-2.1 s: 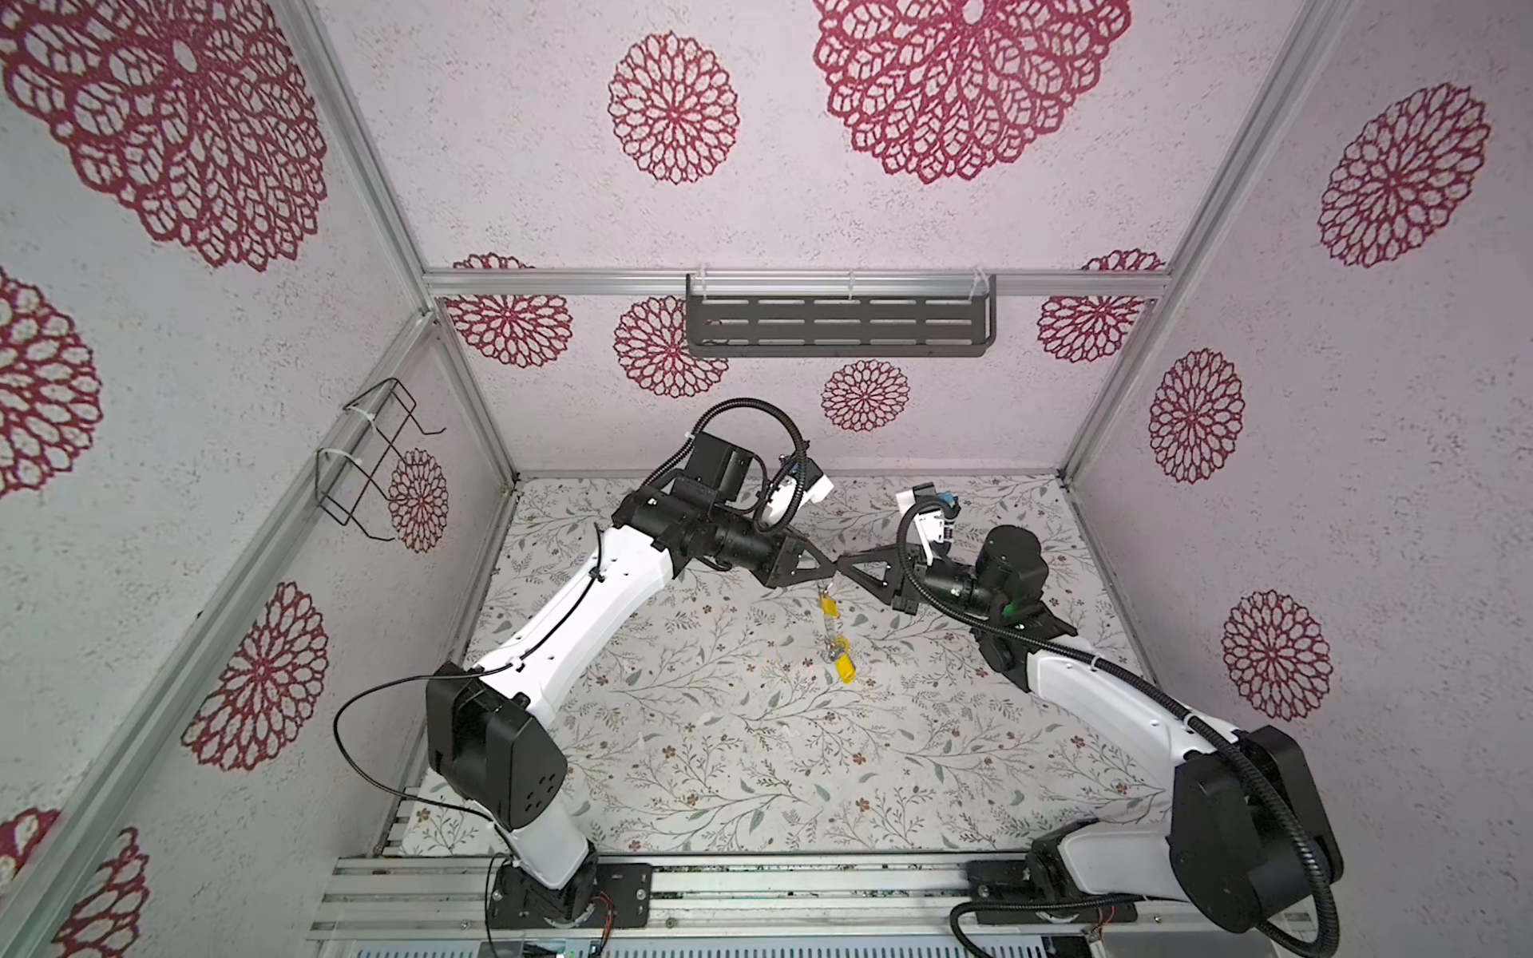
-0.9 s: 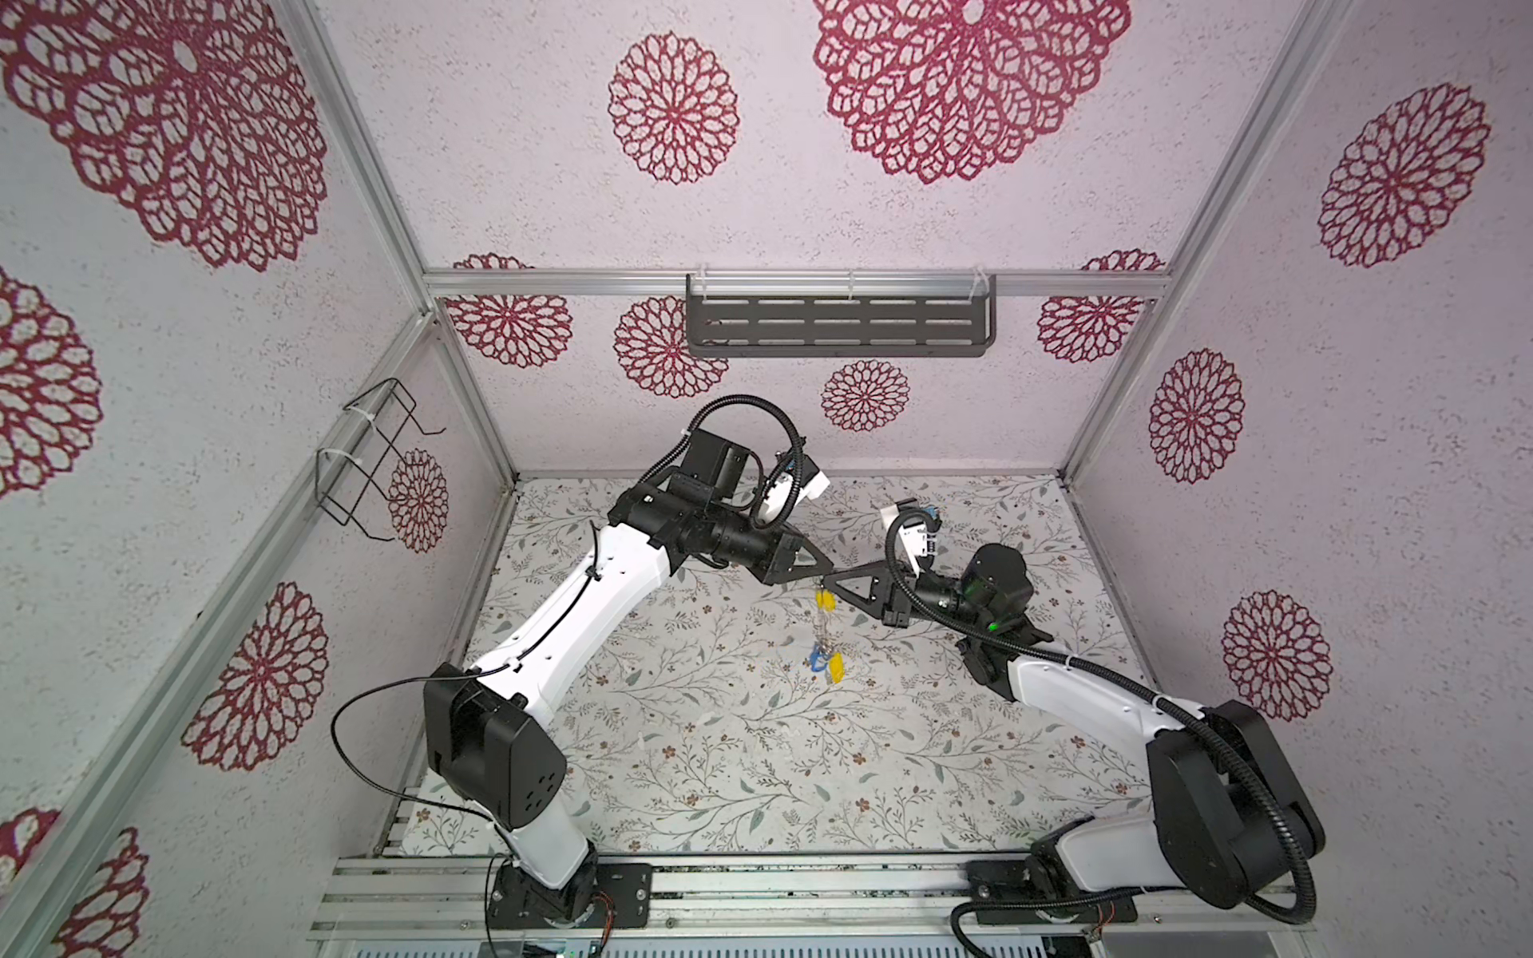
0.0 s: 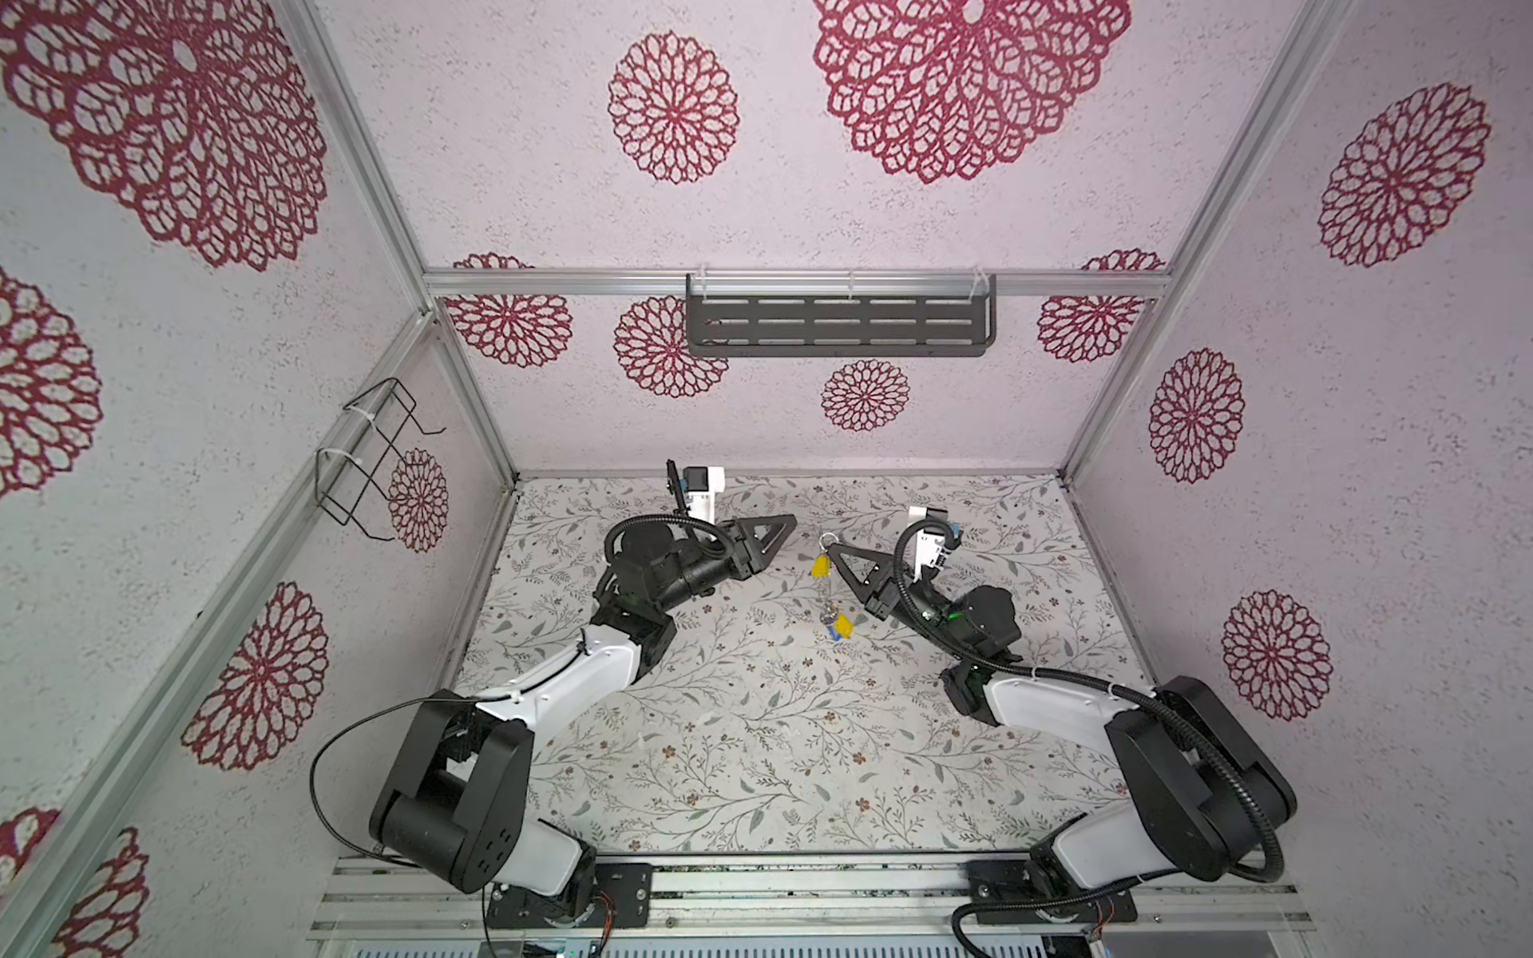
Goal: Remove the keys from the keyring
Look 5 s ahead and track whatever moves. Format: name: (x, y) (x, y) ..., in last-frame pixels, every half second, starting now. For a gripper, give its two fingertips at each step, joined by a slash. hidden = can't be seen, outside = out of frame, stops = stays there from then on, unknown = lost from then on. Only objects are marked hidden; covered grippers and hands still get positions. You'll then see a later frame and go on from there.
robot's left gripper: (781, 522)/(793, 521) (809, 522)/(815, 523) (828, 531)/(830, 531) (831, 534)/(831, 534) (838, 546)/(838, 546) (842, 544)/(842, 544) (839, 538)/(840, 538) (841, 537)/(841, 537) (840, 541)/(840, 541) (836, 536)/(837, 536) (829, 530)/(836, 533)

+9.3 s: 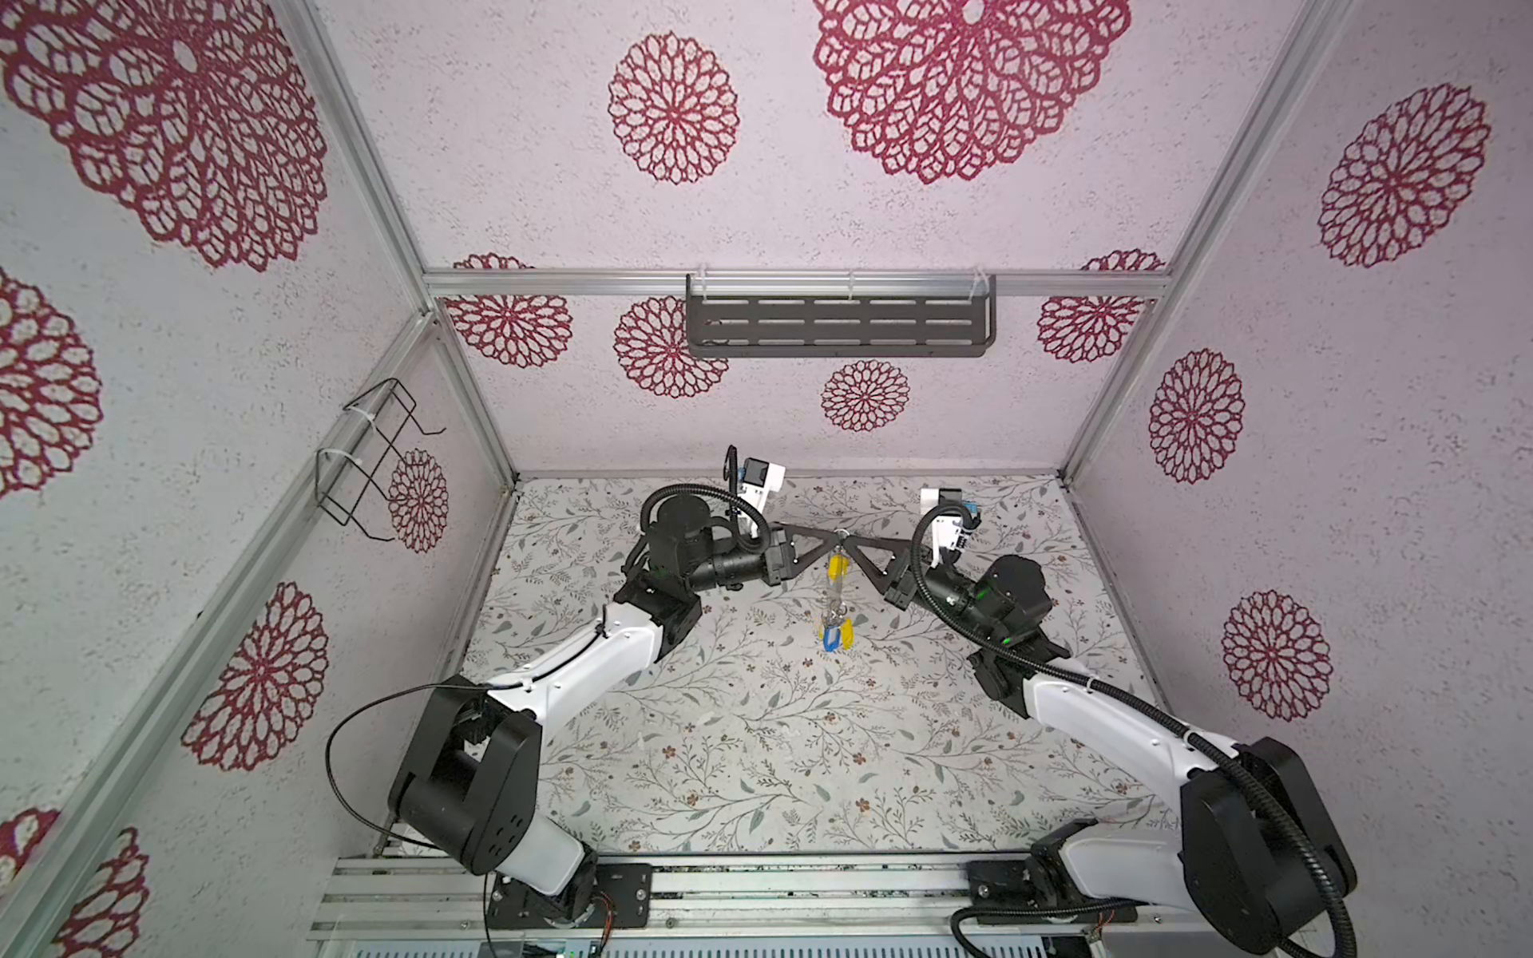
metal keyring plate with yellow and blue tagged keys: (836, 594) (833, 592) (830, 589) (826, 587) (813, 566) (829, 581) (830, 591) (821, 580) stops
robot's left gripper: (835, 539)/(835, 539) (838, 540)/(839, 540) (844, 536)/(844, 536) (833, 541)/(839, 541) (823, 528)/(829, 529) (819, 530)/(823, 531) (823, 537)/(827, 537) (810, 529)/(813, 530) (802, 532)/(806, 532) (820, 538)/(821, 538) (822, 535)/(822, 535)

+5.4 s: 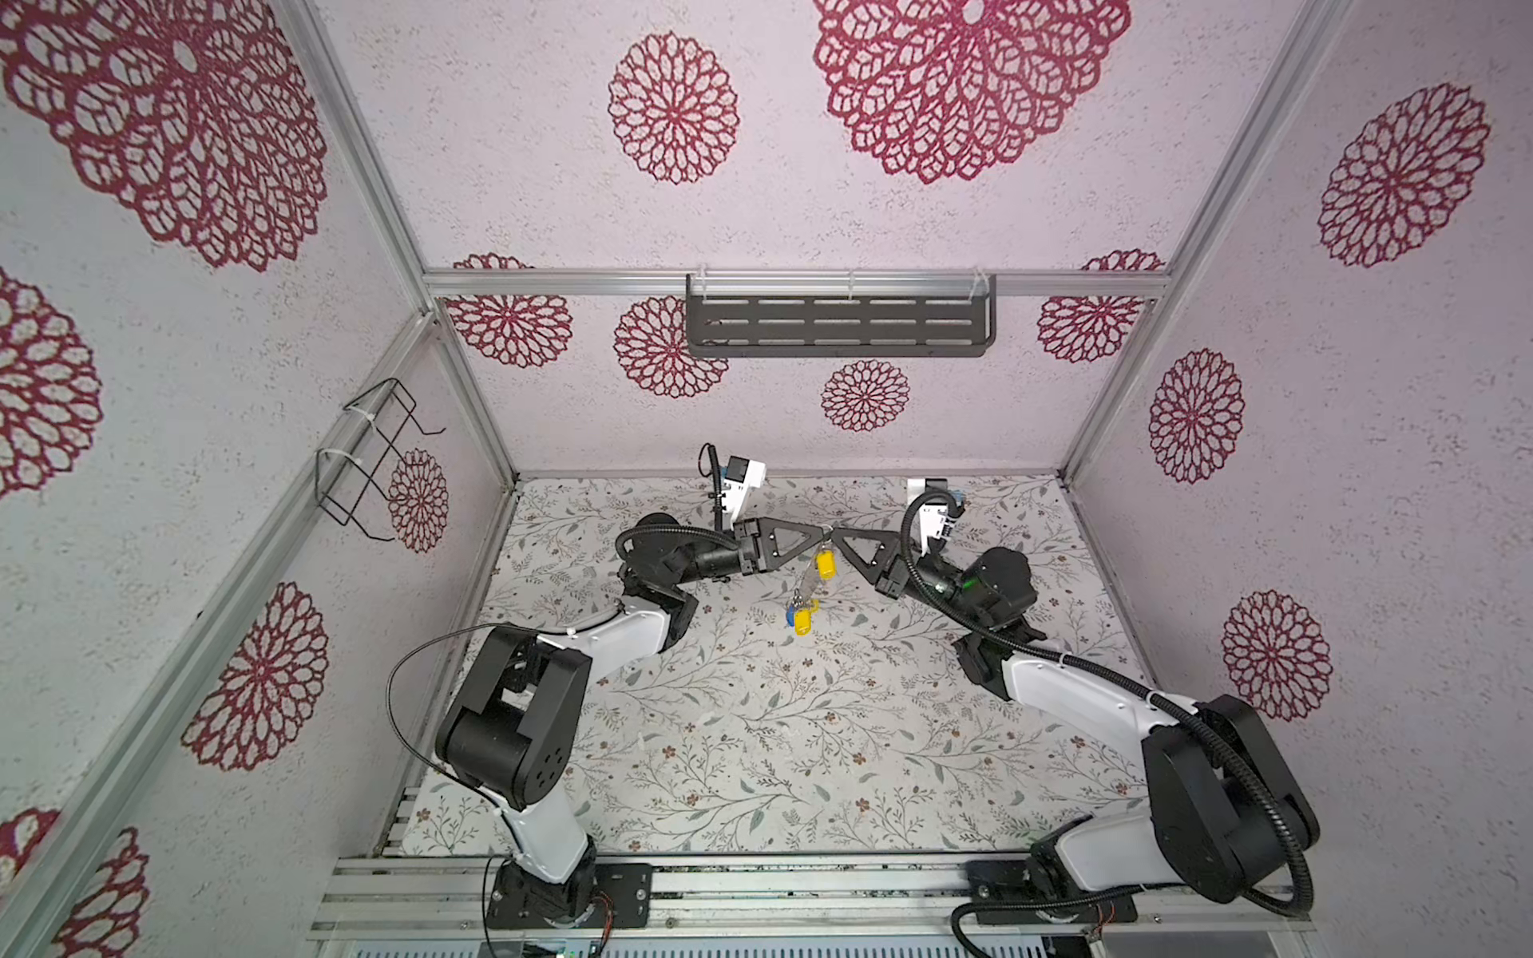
metal keyring plate with yellow and blue tagged keys: (807, 584) (810, 589) (818, 593) (811, 584) (819, 597) (819, 617) (825, 628) (831, 628) (829, 626) (819, 621) (815, 622)
robot's left gripper: (823, 535)/(823, 535) (814, 538)/(815, 538) (810, 535)/(810, 535) (825, 540)/(825, 540) (827, 539)/(827, 539) (818, 576)/(818, 576) stops
robot's right gripper: (834, 533)/(834, 533) (835, 544)/(843, 540) (830, 568)/(846, 555) (814, 557)/(824, 546) (824, 555)/(826, 554) (836, 575)/(837, 575) (835, 582)/(835, 582) (838, 576)/(838, 576) stops

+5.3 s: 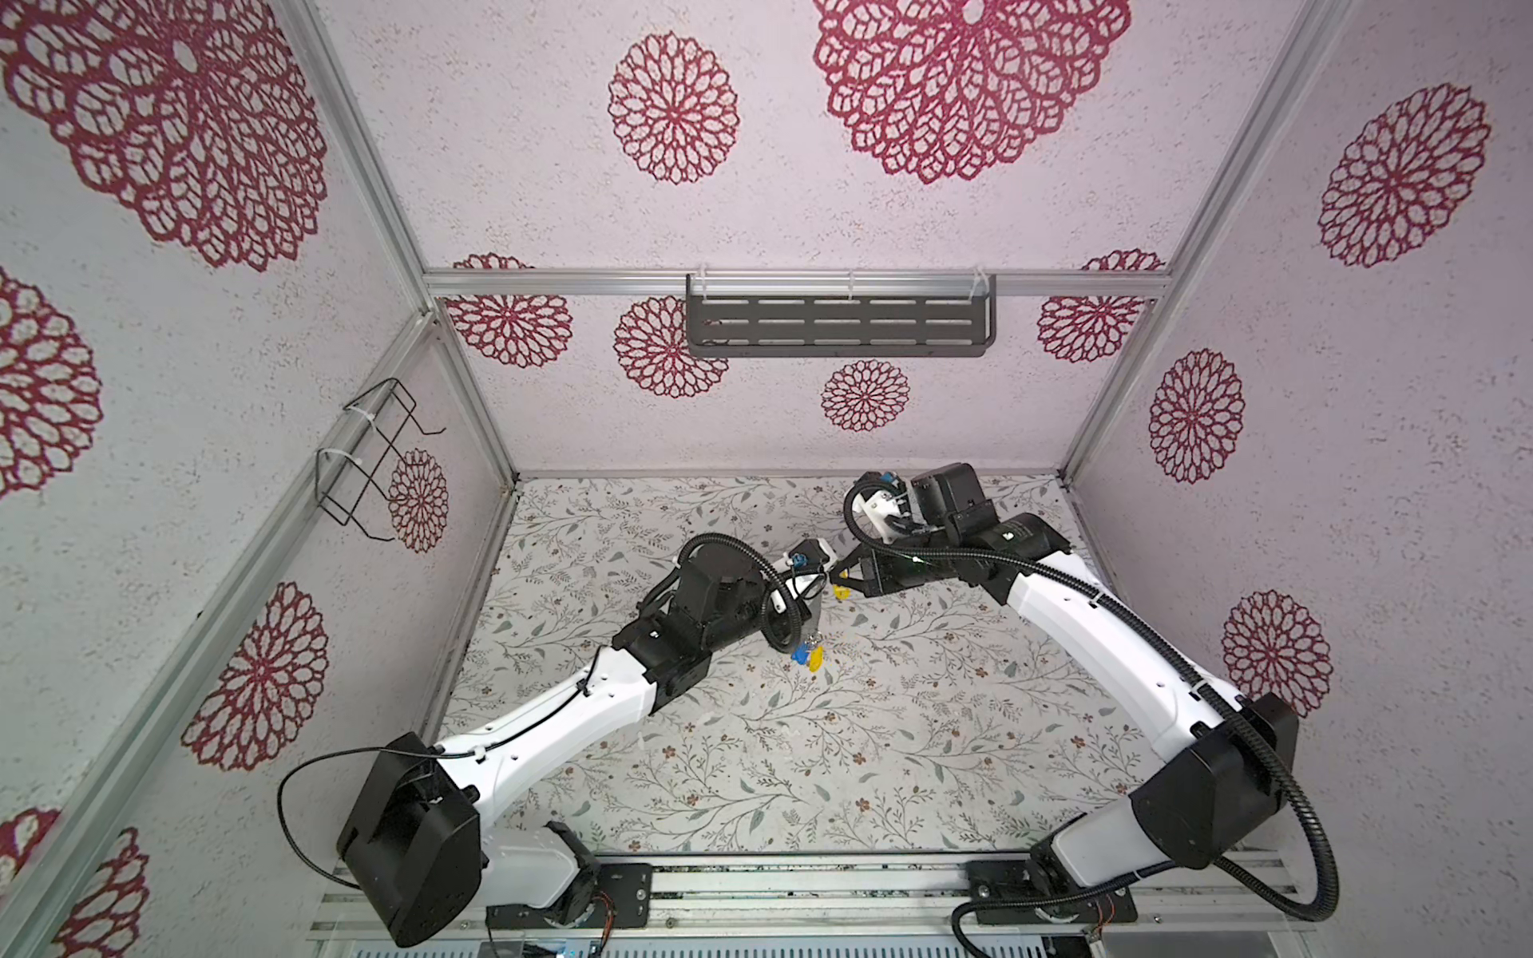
metal keyring plate with yellow and blue tagged keys: (814, 623) (810, 617) (821, 610) (819, 593) (813, 574) (816, 566) (826, 558) (824, 558) (862, 577) (847, 567) (833, 564)
robot's left gripper: (822, 581)/(822, 582) (812, 581)/(812, 582) (821, 557)/(822, 557) (827, 534)/(828, 534) (827, 516)/(827, 516) (831, 516)/(831, 517) (841, 510)/(841, 510) stops
robot's right gripper: (837, 571)/(837, 570) (827, 576)/(828, 576) (827, 560)/(828, 560) (828, 550)/(828, 550) (823, 541)/(824, 541) (835, 539)/(835, 539) (832, 554)/(846, 548) (882, 505)/(889, 502) (867, 509)/(871, 507) (858, 519)/(860, 518) (857, 517)/(858, 517)

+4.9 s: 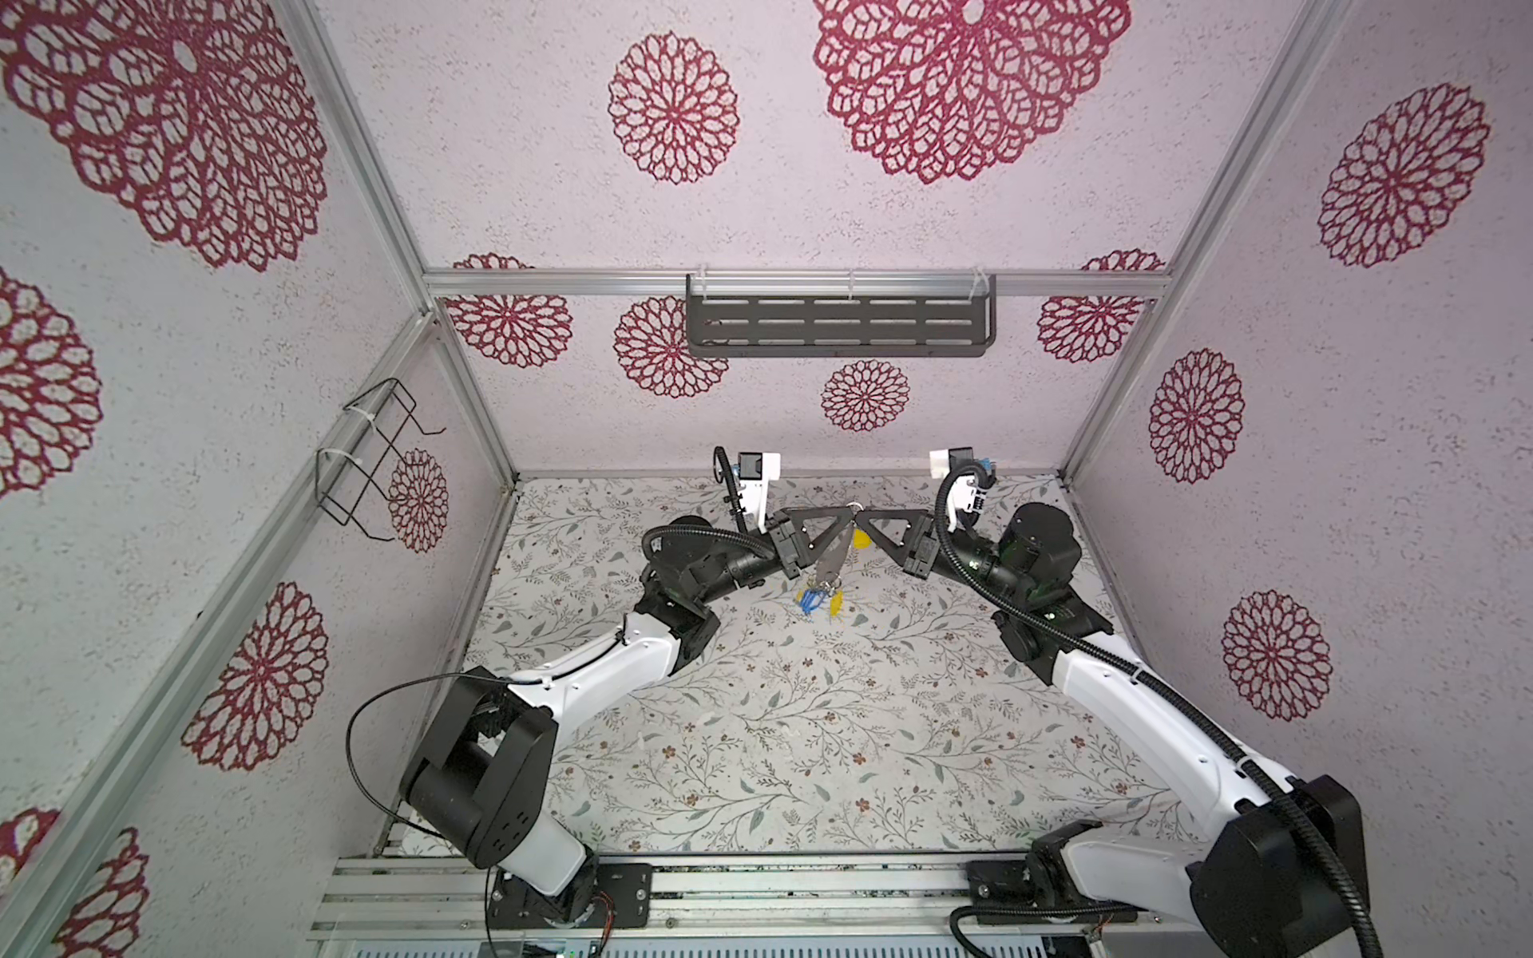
metal keyring plate with yellow and blue tagged keys: (831, 563) (838, 568) (831, 596) (828, 613) (833, 613) (838, 620) (865, 608) (826, 604) (824, 623) (846, 618) (858, 606)
robot's left gripper: (850, 513)/(851, 513) (836, 520)/(847, 527) (833, 545)/(840, 562) (845, 571)/(850, 588) (842, 565)/(848, 589) (841, 564)/(846, 583) (846, 572)/(848, 579) (846, 575)/(846, 576) stops
robot's right gripper: (858, 517)/(858, 517) (858, 524)/(858, 524) (859, 564)/(859, 564) (857, 565)/(857, 565) (856, 567)/(856, 567) (852, 574)/(852, 574) (851, 572)/(851, 572) (852, 573)/(852, 573) (852, 572)/(852, 572) (858, 562)/(871, 551) (875, 563)/(894, 547)

